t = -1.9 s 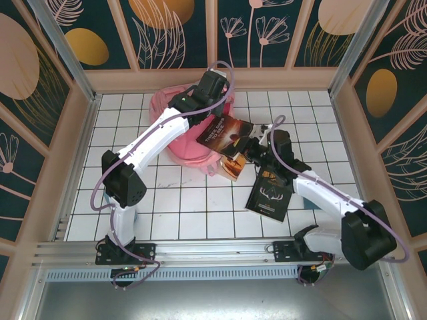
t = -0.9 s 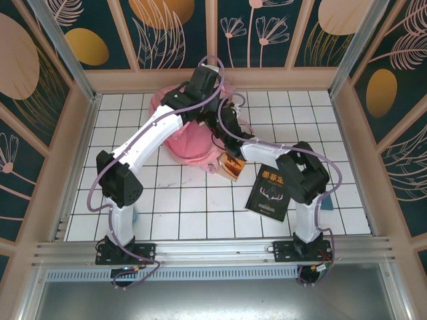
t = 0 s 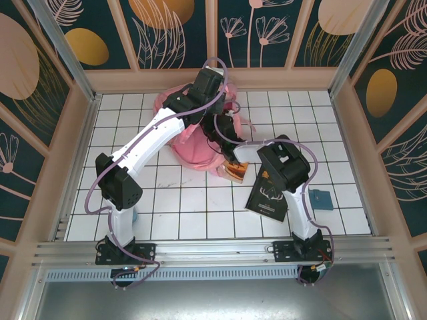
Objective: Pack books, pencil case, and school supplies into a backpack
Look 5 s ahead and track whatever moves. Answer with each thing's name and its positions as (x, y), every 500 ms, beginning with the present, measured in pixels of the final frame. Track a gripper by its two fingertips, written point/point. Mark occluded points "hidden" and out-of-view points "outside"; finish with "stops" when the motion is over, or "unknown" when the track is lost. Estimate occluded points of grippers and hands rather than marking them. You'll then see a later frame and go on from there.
pink backpack: (195, 125) (197, 124) (195, 130) (189, 133) stops
dark brown book with sunset cover: hidden (198, 120) (195, 124) (188, 125) hidden hidden hidden hidden hidden hidden hidden
black book with antlers: (271, 192) (271, 192) (271, 192) (271, 192) (271, 192) (267, 191) (262, 189) (259, 181) (256, 172) (254, 163) (251, 168)
robot's left gripper: (217, 95)/(218, 95) (216, 95)/(216, 95) (204, 101)/(204, 101) (180, 118)/(197, 119) (210, 132)/(227, 133) (245, 166)/(256, 168) (251, 179)/(256, 180) (252, 179)/(256, 179) (247, 165)/(257, 165) (218, 141)/(232, 138) (219, 155)/(232, 151)
robot's right gripper: (201, 114)/(202, 117) (209, 110)/(214, 123) (237, 120)/(244, 132) (269, 147)/(283, 159) (281, 173)/(298, 184) (281, 183)/(290, 190) (276, 180)/(282, 184) (271, 175)/(275, 177) (276, 165)/(277, 165) (253, 147)/(253, 147) (261, 152)/(277, 156)

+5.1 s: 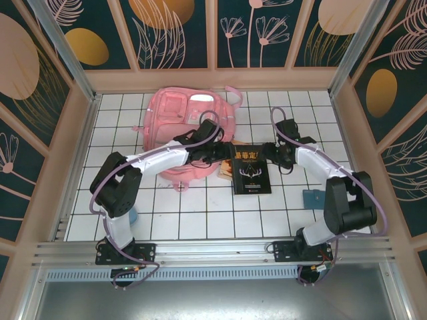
black book with antlers: (251, 169) (251, 169) (251, 168) (247, 155) (229, 118) (232, 112) (232, 113) (238, 119) (248, 124) (251, 127) (251, 128)
robot's left gripper: (224, 157)/(236, 154) (231, 167)/(241, 164) (237, 166)/(244, 164) (238, 149)/(240, 148) (218, 115)/(219, 114) (219, 113)/(220, 112) (218, 119)/(220, 113) (187, 135)/(202, 127) (175, 136)/(195, 141) (171, 143)/(190, 148) (178, 147)/(195, 149)
robot's right gripper: (262, 155)/(278, 160) (261, 164)/(270, 167) (259, 165)/(266, 168) (258, 145)/(272, 153) (245, 132)/(252, 144) (242, 122)/(242, 130) (244, 124)/(244, 126) (245, 125)/(246, 127) (260, 127)/(262, 128) (258, 131)/(260, 133) (259, 132)/(260, 134)

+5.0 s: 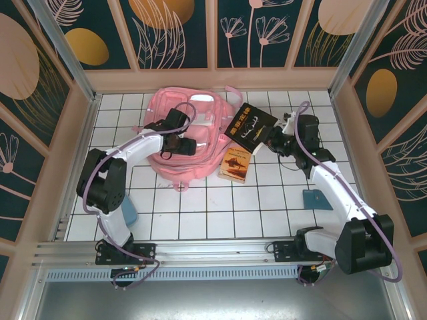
pink backpack: (189, 133) (196, 137) (199, 138) (202, 139) (203, 139) (202, 137) (201, 135) (202, 134) (204, 132) (206, 130) (202, 130)
black book with antlers: (251, 128) (261, 125) (268, 127) (274, 128) (278, 129) (279, 129) (280, 129) (258, 128) (236, 128) (215, 127) (206, 127)
orange paperback book: (235, 161) (251, 159) (257, 157) (262, 156) (266, 155) stops
robot's left gripper: (178, 147)/(194, 149) (205, 155)/(218, 157) (212, 147)/(226, 152) (213, 155)/(225, 164) (212, 153)/(227, 166) (213, 153)/(224, 165) (216, 142)/(217, 143) (211, 116)/(212, 116) (213, 111)/(213, 111) (212, 108)/(212, 108) (209, 107)/(209, 107)
robot's right gripper: (259, 133)/(260, 134) (267, 130)/(269, 132) (279, 130)/(281, 132) (282, 133)/(284, 135) (282, 135)/(284, 137) (282, 137)/(284, 139) (284, 135)/(286, 137) (274, 141)/(275, 143) (240, 144)/(241, 145) (222, 129)/(223, 131) (211, 128)/(212, 130)

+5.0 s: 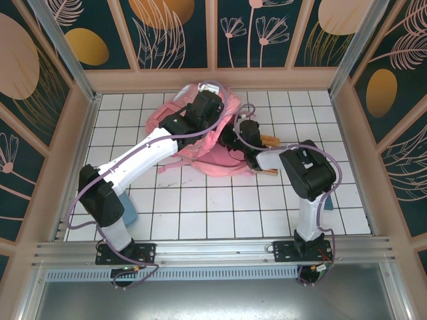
pink backpack: (202, 130) (203, 136) (203, 137) (202, 138) (196, 141) (190, 143) stops
orange paperback book: (266, 155) (266, 155) (266, 155) (266, 155) (266, 155) (265, 156) (263, 162) (260, 176) (260, 179) (259, 179) (256, 173)
robot's left gripper: (209, 107)/(209, 107) (207, 111)/(208, 111) (208, 113)/(209, 113) (207, 111)/(208, 111) (196, 126)/(196, 126) (187, 129)/(205, 132) (205, 133)/(221, 134) (237, 159)/(248, 160) (246, 174)/(251, 174) (248, 175)/(250, 176) (246, 174)/(246, 174)
robot's right gripper: (211, 128)/(212, 129) (214, 130)/(216, 131) (206, 124)/(214, 134) (222, 130)/(228, 138) (258, 134)/(266, 143) (261, 140)/(273, 146) (252, 156)/(263, 161) (265, 165)/(278, 173) (266, 174)/(276, 181) (262, 176)/(272, 181) (261, 166)/(268, 172)

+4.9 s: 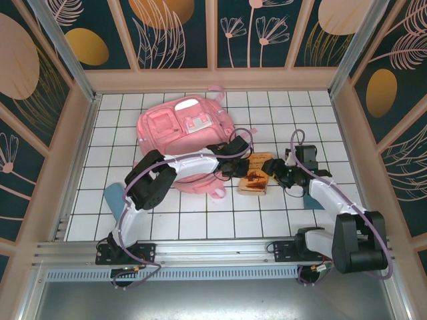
orange paperback book: (256, 173) (255, 173) (253, 159) (244, 147) (224, 137) (210, 128) (204, 119) (203, 114) (236, 119) (259, 130) (272, 137)
robot's left gripper: (246, 174)/(247, 174) (247, 174)/(247, 174) (241, 158)/(252, 158) (200, 134)/(216, 126) (206, 134)/(216, 126) (209, 124)/(210, 122) (197, 112)/(198, 110) (193, 112)/(194, 106) (191, 132)/(206, 122) (209, 144)/(226, 148) (206, 158)/(218, 164)
robot's right gripper: (262, 168)/(269, 173) (257, 169)/(263, 174) (268, 162)/(270, 164) (242, 141)/(243, 142) (222, 130)/(223, 131) (223, 128)/(224, 130) (214, 121)/(216, 129) (210, 121)/(211, 124) (251, 124)/(253, 126) (275, 140)/(277, 143) (275, 142)/(277, 145)

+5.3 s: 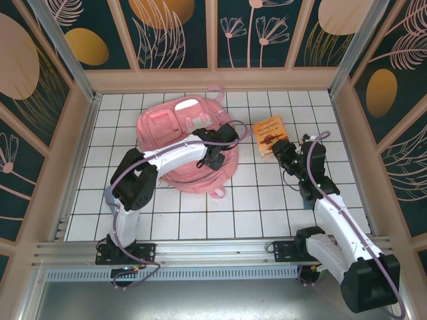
pink backpack: (189, 143) (187, 141) (189, 141) (191, 141) (192, 141) (193, 141) (194, 143) (194, 143) (195, 142) (199, 138) (206, 135)
orange paperback book: (272, 137) (271, 138) (249, 145) (224, 139) (209, 133) hidden hidden hidden hidden hidden hidden
robot's left gripper: (208, 157)/(216, 163) (209, 145)/(209, 145) (199, 117)/(199, 117) (201, 115)/(201, 115) (201, 115)/(201, 115) (199, 113)/(199, 113) (200, 114)/(200, 114) (202, 115)/(202, 116) (202, 115)/(203, 115) (223, 112)/(223, 112) (207, 109)/(223, 107)
robot's right gripper: (274, 142)/(276, 145) (273, 143)/(276, 146) (256, 149)/(258, 151) (221, 143)/(224, 145) (203, 131)/(205, 133) (195, 121)/(201, 129) (207, 131)/(215, 140) (207, 134)/(211, 139) (209, 136)/(214, 141) (247, 142)/(253, 149) (258, 147)/(268, 153)

